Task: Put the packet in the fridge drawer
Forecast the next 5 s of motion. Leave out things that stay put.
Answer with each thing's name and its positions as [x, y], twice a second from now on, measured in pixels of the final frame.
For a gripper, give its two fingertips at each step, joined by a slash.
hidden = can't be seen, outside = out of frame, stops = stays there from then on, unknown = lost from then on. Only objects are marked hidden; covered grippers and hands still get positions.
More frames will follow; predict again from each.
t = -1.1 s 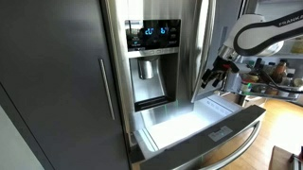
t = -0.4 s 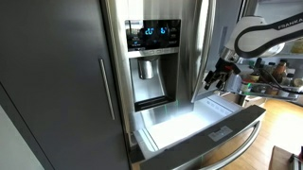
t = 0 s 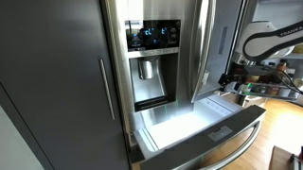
gripper: [234, 90]/[222, 91] [233, 87]/[219, 84] [230, 86]/[216, 83] [227, 86]/[213, 82] [218, 86]/[207, 81] [208, 84]/[198, 78] [202, 83]/[193, 78] [198, 84]/[189, 79] [195, 86]/[187, 81] [192, 86]/[189, 84] [191, 86]/[191, 86]

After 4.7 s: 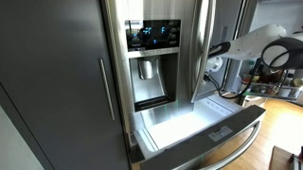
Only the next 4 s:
snack packet: hidden hidden hidden hidden [204, 92] [207, 104] [211, 115] [214, 116] [215, 117]
gripper: [191, 85]/[190, 85] [192, 86]/[191, 86] [193, 87]/[193, 87] [194, 86]/[194, 86] [204, 89]/[204, 89] [219, 98]/[219, 98] [224, 101]/[218, 100] [230, 100]/[217, 99] [233, 91]/[220, 90]

